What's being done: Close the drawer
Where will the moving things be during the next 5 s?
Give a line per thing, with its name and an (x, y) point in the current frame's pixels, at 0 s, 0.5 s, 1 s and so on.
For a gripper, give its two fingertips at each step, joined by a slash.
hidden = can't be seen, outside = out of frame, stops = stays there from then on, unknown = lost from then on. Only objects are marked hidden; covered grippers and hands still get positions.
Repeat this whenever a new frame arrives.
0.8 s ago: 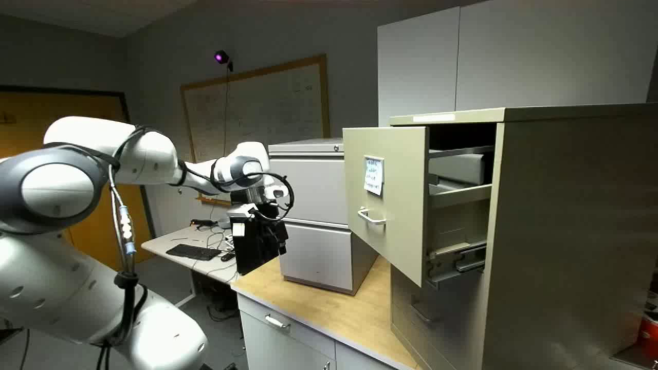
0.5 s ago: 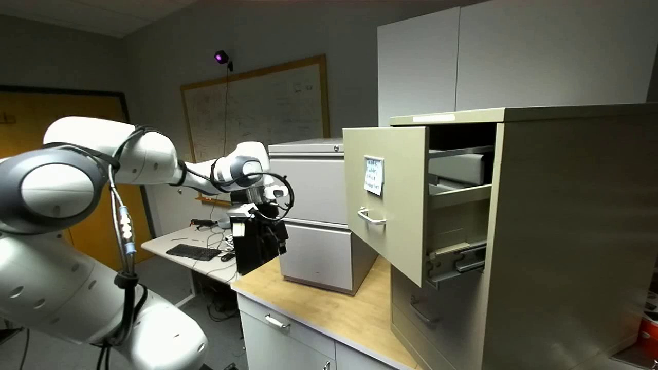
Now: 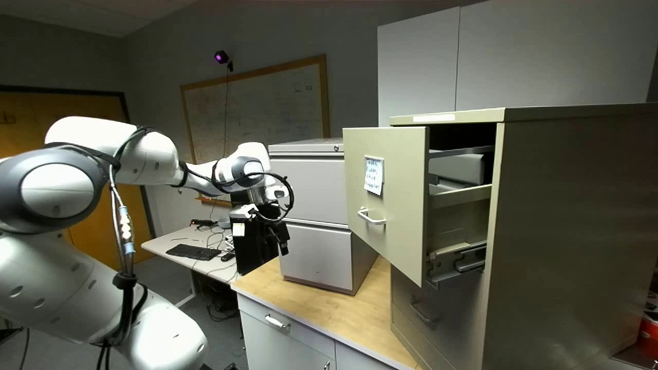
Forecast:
beige filing cabinet drawer: (413, 202) (413, 202) (413, 202) (413, 202) (414, 202) (420, 200) (426, 198) (431, 196) (435, 193) (437, 193) (443, 191)
gripper: (284, 253)/(271, 250) (301, 249)/(296, 247) (319, 233)/(319, 233) (341, 204)/(341, 204) (352, 187)/(352, 187) (354, 187)/(354, 187) (369, 186)/(369, 186) (383, 184)/(383, 184) (389, 183)/(388, 183) (390, 184)/(390, 184) (402, 182)/(402, 182)

